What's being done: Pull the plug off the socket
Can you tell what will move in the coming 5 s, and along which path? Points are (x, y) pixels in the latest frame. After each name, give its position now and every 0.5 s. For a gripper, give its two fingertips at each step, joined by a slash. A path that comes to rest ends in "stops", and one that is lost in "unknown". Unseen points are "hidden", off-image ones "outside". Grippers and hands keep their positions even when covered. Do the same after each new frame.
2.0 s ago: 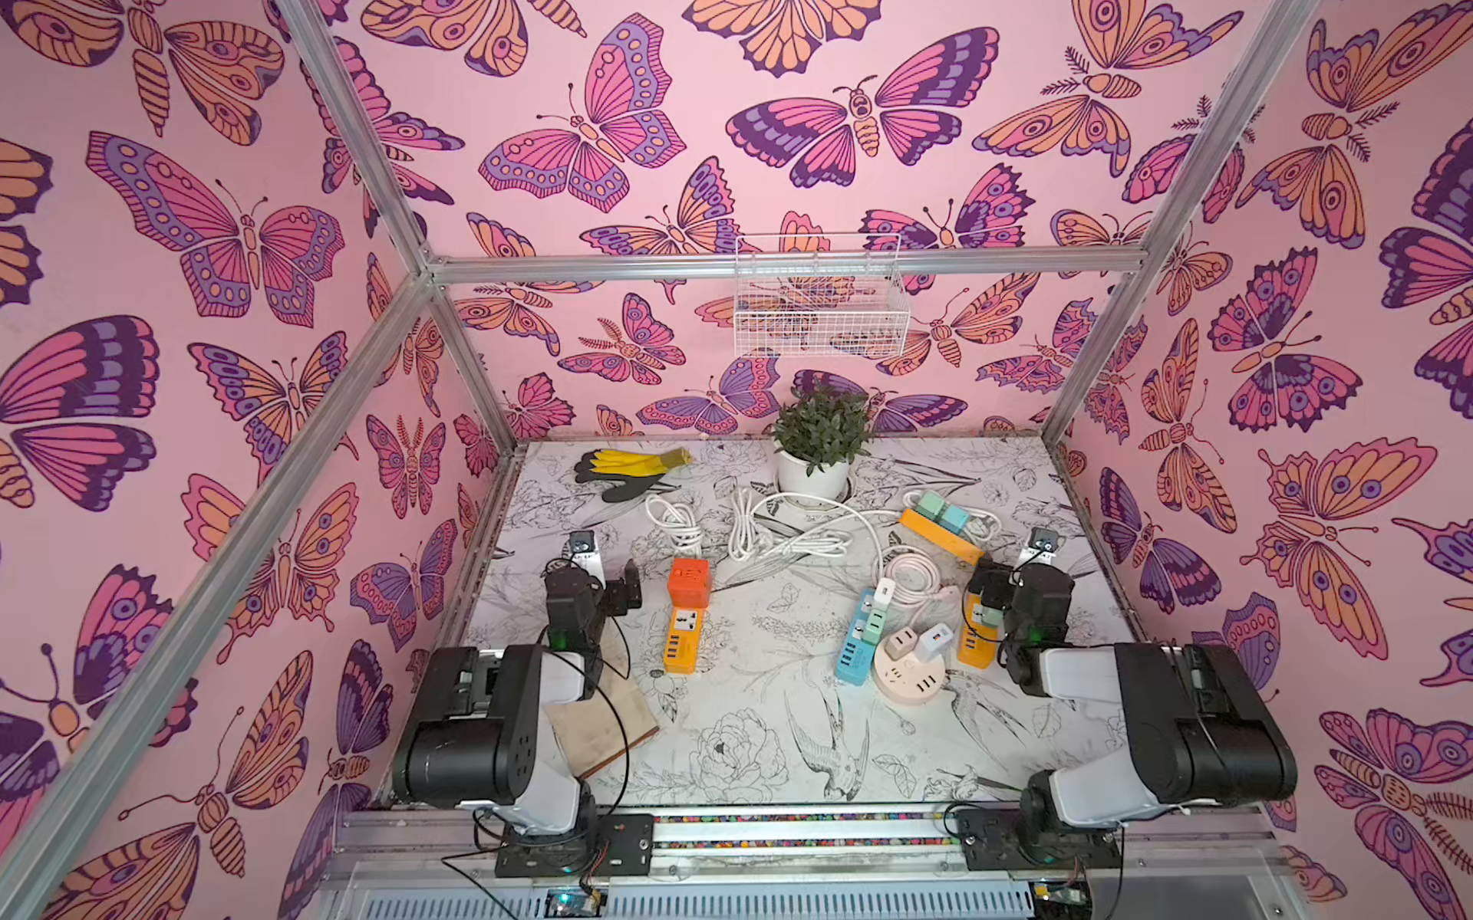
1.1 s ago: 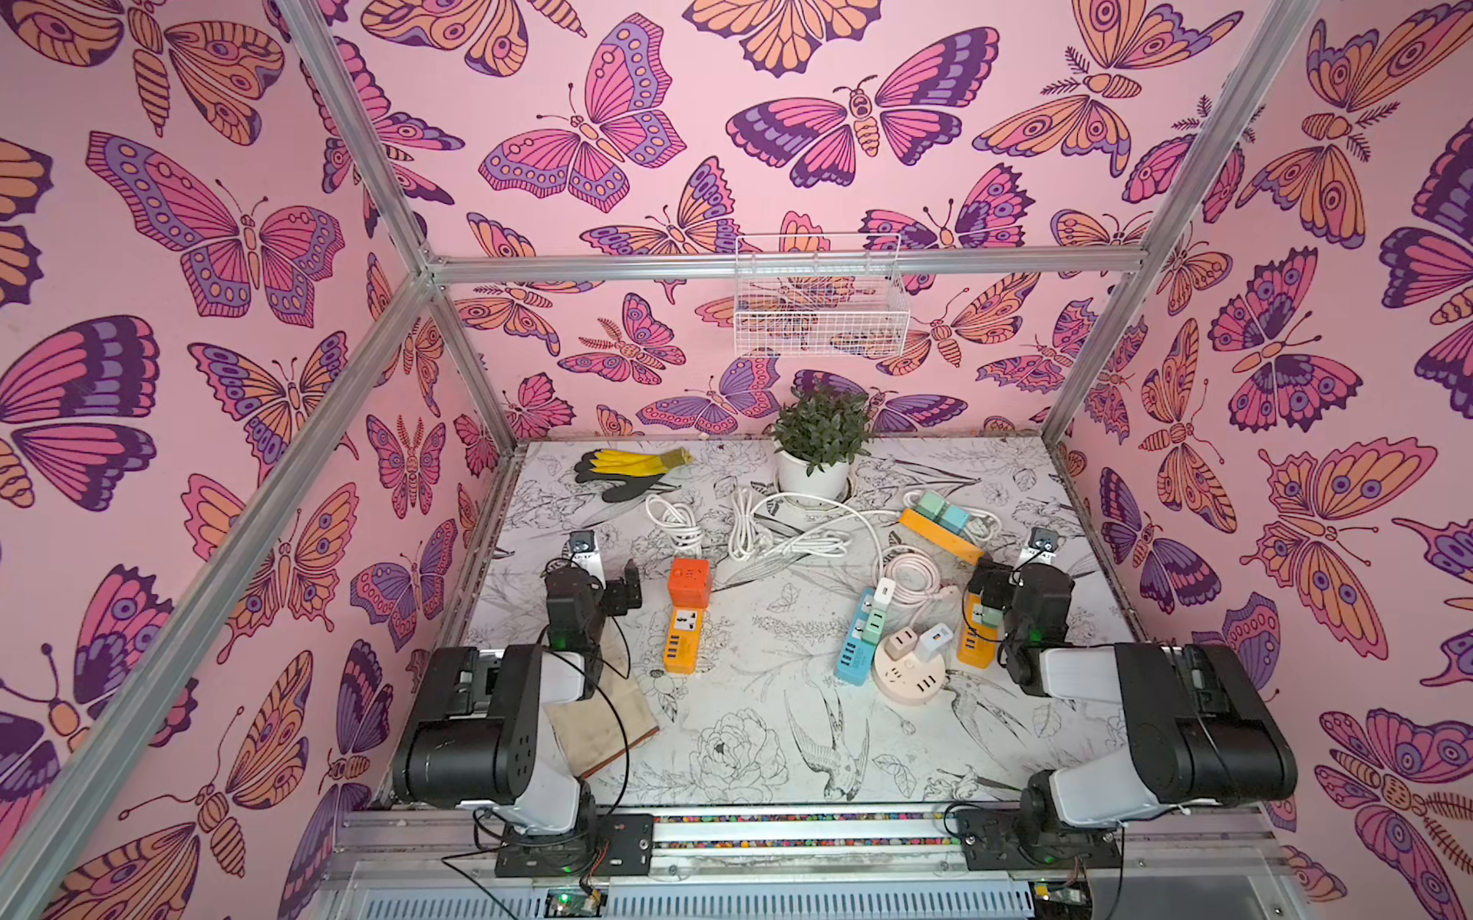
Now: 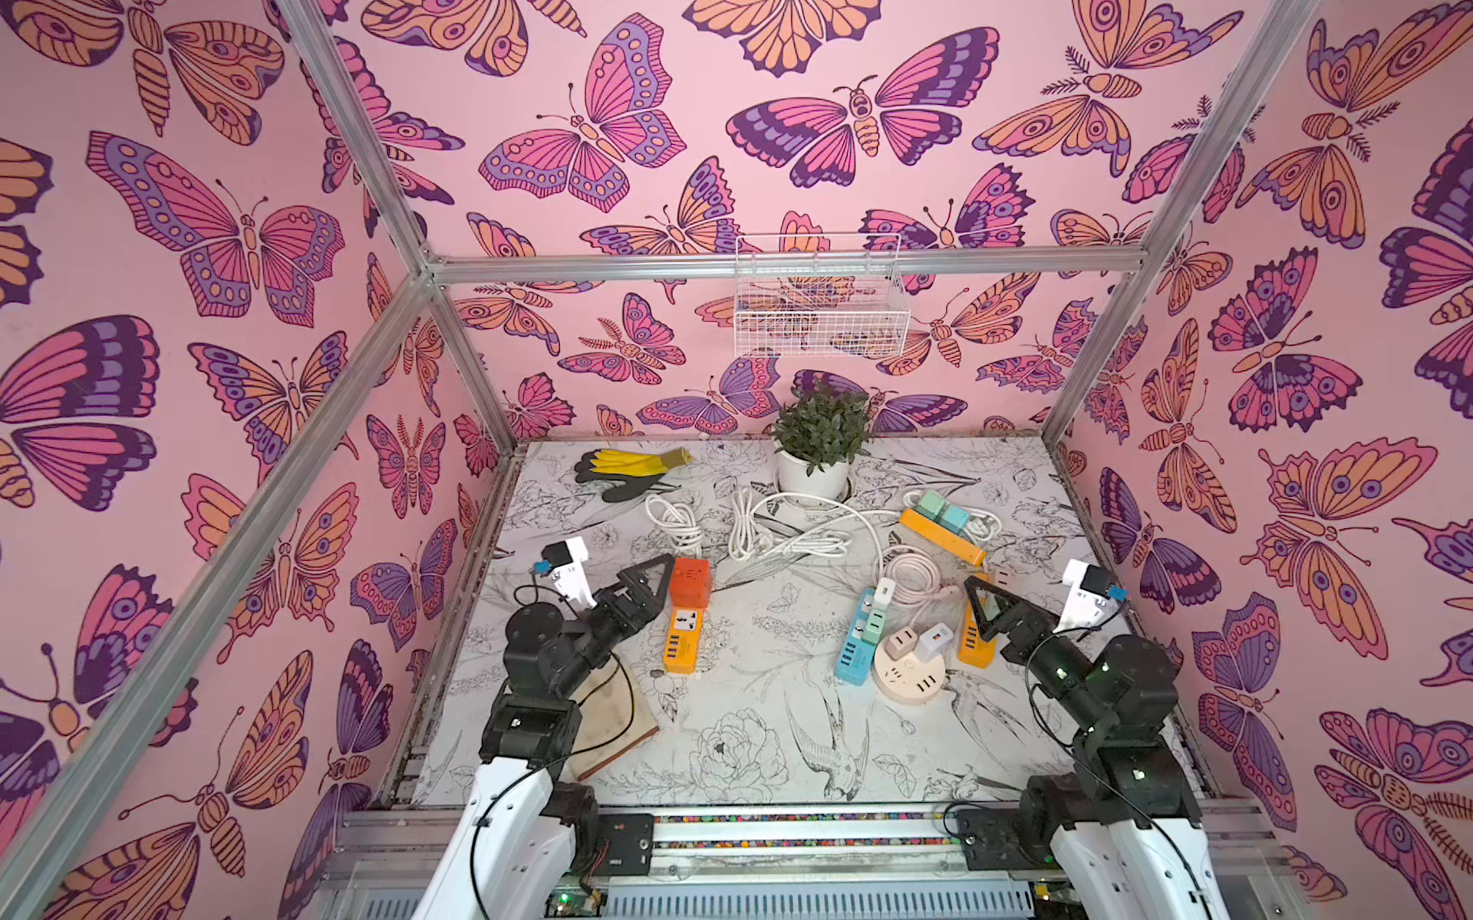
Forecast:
orange cube plug: (688, 582) (688, 582) (688, 582) hidden hidden (773, 623) (785, 632) stops
orange power strip: (686, 626) (686, 626) (686, 626) (688, 626) (688, 628) (744, 664) (775, 679) stops
robot's left gripper: (644, 577)/(671, 558) (704, 604)/(742, 595) (646, 638)/(706, 633) (654, 644)/(706, 648) (674, 641)/(704, 643) (725, 679)/(756, 689) (760, 680)/(808, 696) (699, 664)/(751, 666) (681, 677)/(729, 668) (696, 686)/(741, 684) (716, 690)/(762, 716)
robot's right gripper: (969, 579)/(997, 593) (893, 606)/(920, 611) (857, 618)/(893, 617) (864, 612)/(900, 611) (869, 611)/(904, 610) (876, 618)/(913, 617) (883, 626)/(921, 626) (859, 629)/(898, 628) (768, 605)/(833, 606) (759, 623)/(821, 627) (757, 618)/(811, 629)

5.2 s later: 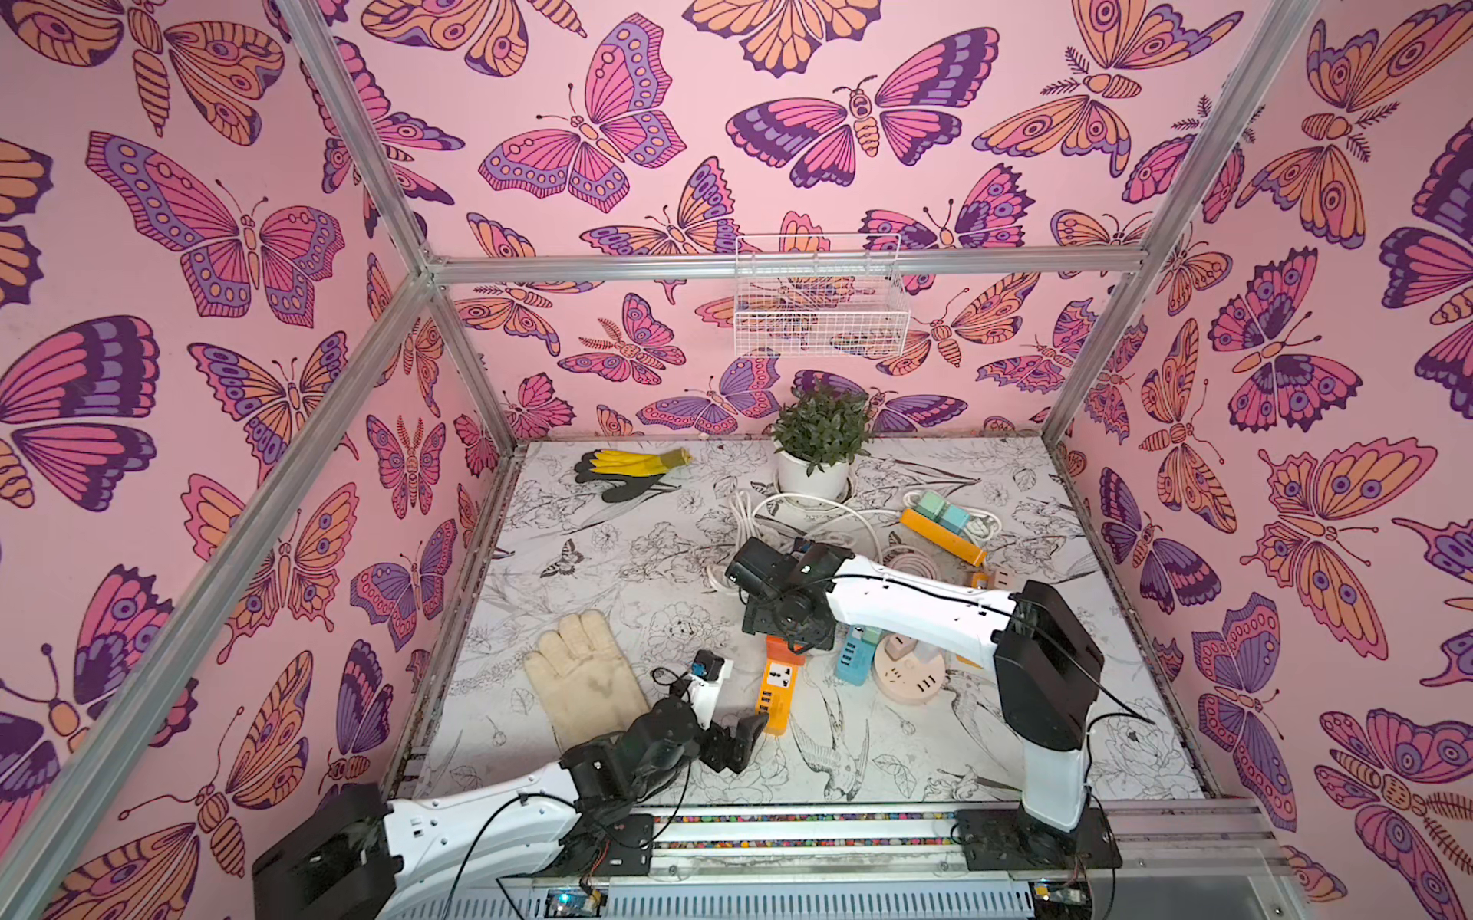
robot's left gripper: (718, 685)/(765, 715) (741, 687)/(787, 725) (751, 686)/(785, 712) (742, 684)/(773, 703) (741, 680)/(771, 697) (741, 678)/(771, 694) (743, 678)/(773, 695) (744, 676)/(774, 692) (744, 674)/(774, 689) (747, 673)/(777, 688) (756, 675)/(785, 692)

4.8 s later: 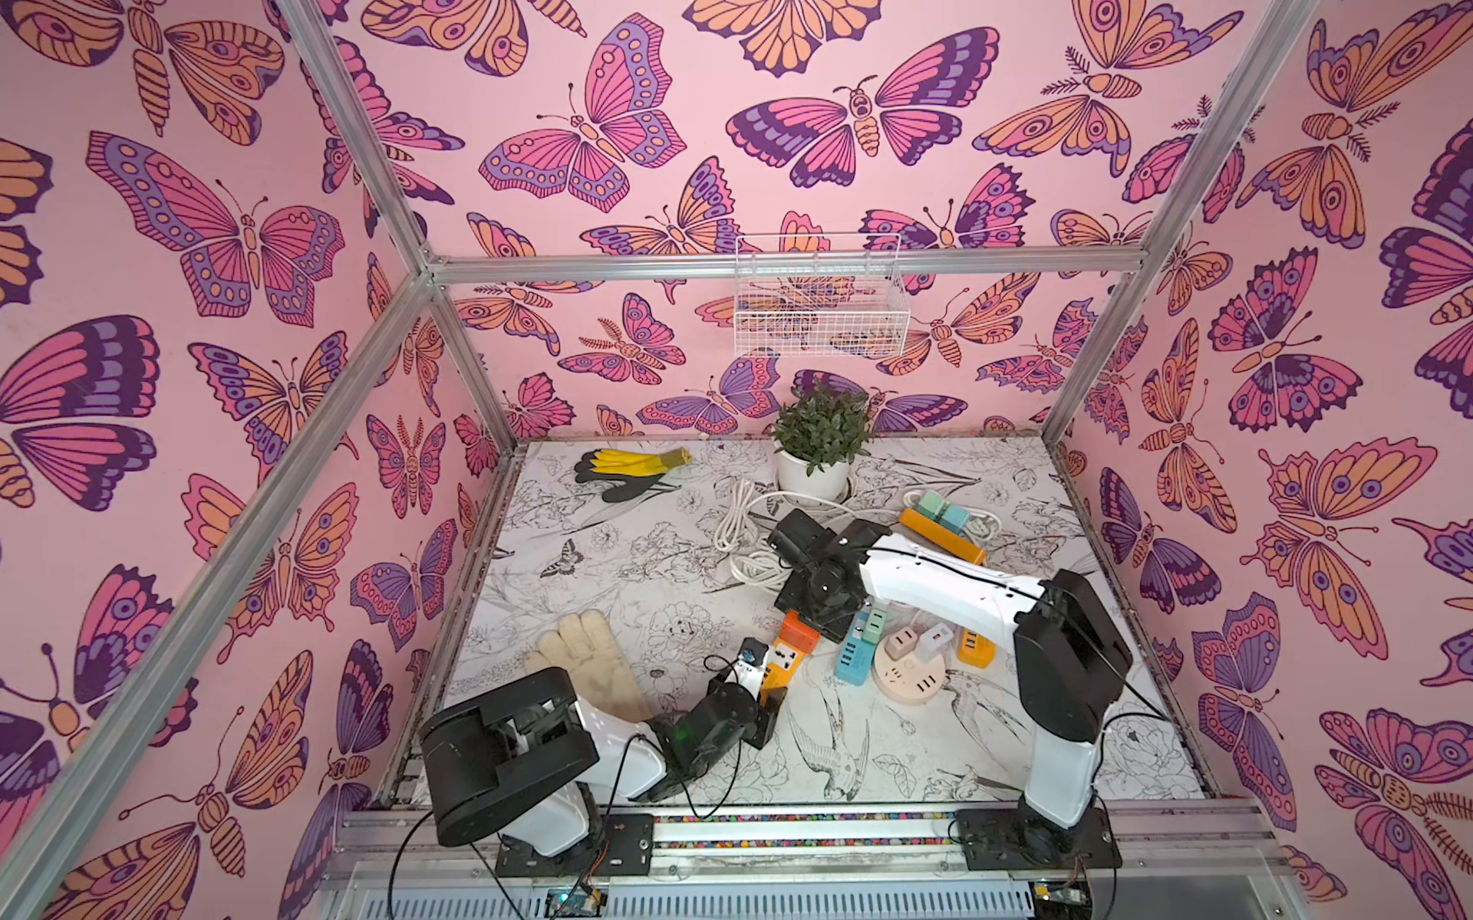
robot's left gripper: (754, 674)/(783, 691) (751, 669)/(781, 684) (757, 671)/(787, 687) (762, 672)/(791, 690) (765, 670)/(794, 687) (766, 667)/(795, 684) (755, 663)/(800, 701) (709, 680)/(748, 680) (730, 688)/(768, 682) (759, 669)/(776, 663) (767, 667)/(780, 662)
robot's right gripper: (787, 611)/(821, 632) (779, 600)/(815, 620) (783, 605)/(818, 625) (792, 610)/(827, 631) (797, 608)/(832, 630) (791, 601)/(826, 623) (784, 619)/(823, 629) (783, 611)/(818, 612) (771, 613)/(802, 614) stops

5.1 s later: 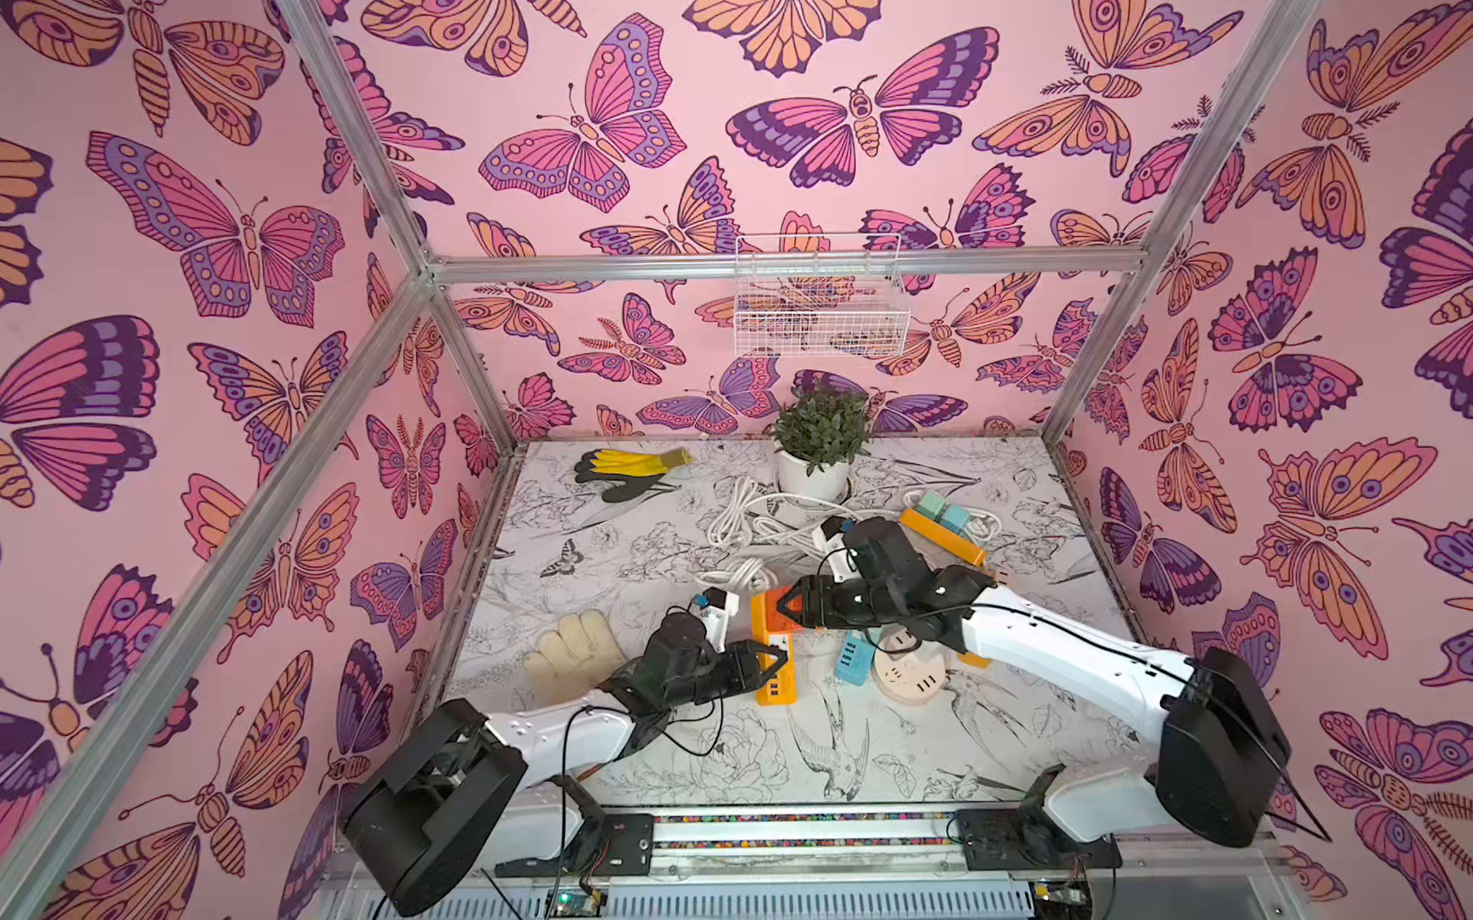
orange cube plug: (787, 609) (823, 599) (857, 587) (817, 595) (701, 578) (638, 565) (637, 580) (656, 582) stops
robot's left gripper: (770, 661)/(782, 657) (738, 661)/(752, 655) (755, 645)/(781, 635) (663, 609)/(711, 605) (598, 614)/(653, 614) (594, 634)/(648, 633) (605, 642)/(652, 638) (667, 656)/(694, 649) (747, 688)/(793, 698) (822, 655)/(874, 689) (825, 654)/(868, 683)
robot's right gripper: (780, 603)/(810, 605) (782, 609)/(812, 613) (862, 586)/(889, 593) (817, 601)/(838, 608) (683, 572)/(709, 578) (613, 553)/(641, 561) (616, 572)/(661, 580) (796, 555)/(845, 538) (922, 620)/(968, 628) (943, 626)/(982, 645) (947, 632)/(986, 651)

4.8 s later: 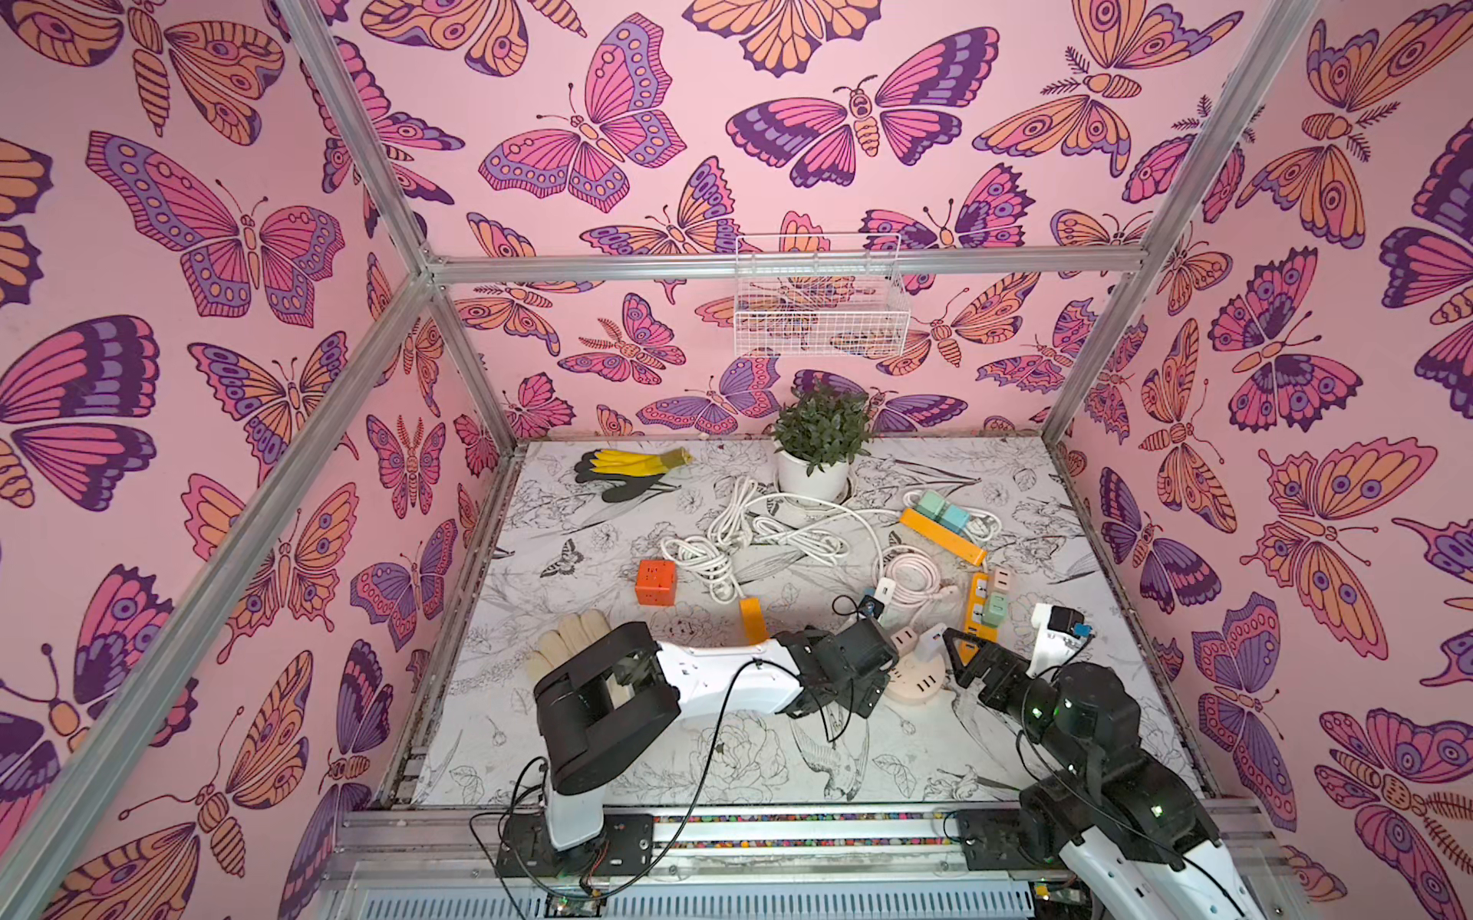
blue power strip: (863, 637) (863, 637) (838, 655) (808, 701) stops
white plug: (884, 593) (884, 593) (865, 614) (835, 667) (845, 667) (843, 671) (842, 672) (845, 670) (847, 669) (847, 669) hidden
robot's left gripper: (824, 650)/(873, 683) (829, 656)/(863, 679) (804, 671)/(830, 694) (766, 714)/(787, 742) (774, 710)/(795, 742) (776, 708)/(798, 749) (783, 707)/(801, 743) stops
robot's right gripper: (946, 631)/(985, 650) (949, 634)/(987, 652) (944, 642)/(984, 659) (888, 640)/(918, 616) (861, 670)/(862, 594) (877, 714)/(858, 646) (855, 691)/(836, 643) (857, 684)/(842, 653) (859, 687)/(842, 654) (838, 648)/(856, 603) (824, 658)/(874, 630)

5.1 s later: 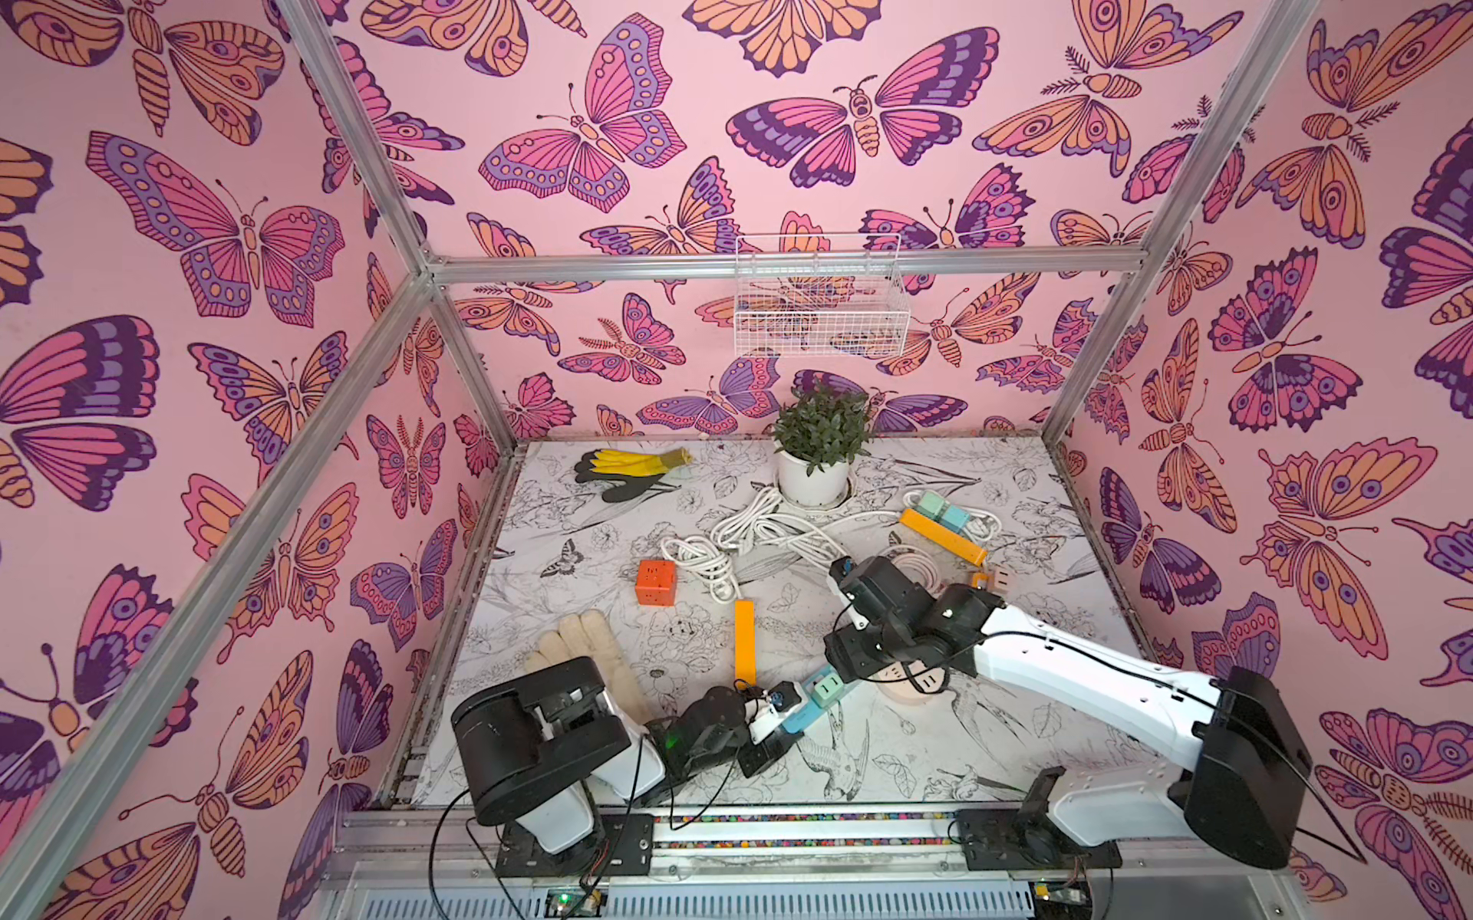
blue power strip: (815, 701) (816, 700) (821, 699) (828, 696) (825, 691) (829, 688) (836, 686) stops
white plug: hidden hidden hidden hidden hidden hidden hidden hidden (823, 605) (743, 601) (663, 609)
robot's left gripper: (784, 702)/(801, 736) (784, 702)/(801, 736) (787, 701)/(804, 735) (789, 699)/(805, 733) (790, 696)/(807, 728) (798, 694)/(814, 728) (798, 688)/(815, 720) (806, 689)/(826, 729) (754, 608)/(803, 657) (659, 603)/(708, 630) (665, 619)/(706, 648)
robot's right gripper: (828, 656)/(870, 635) (836, 666)/(867, 650) (845, 669)/(872, 656) (847, 663)/(874, 654) (840, 656)/(869, 644) (861, 655)/(889, 649) (847, 640)/(876, 630) (828, 625)/(857, 616) (833, 599)/(855, 600) (720, 587)/(740, 589) (649, 612)/(670, 614)

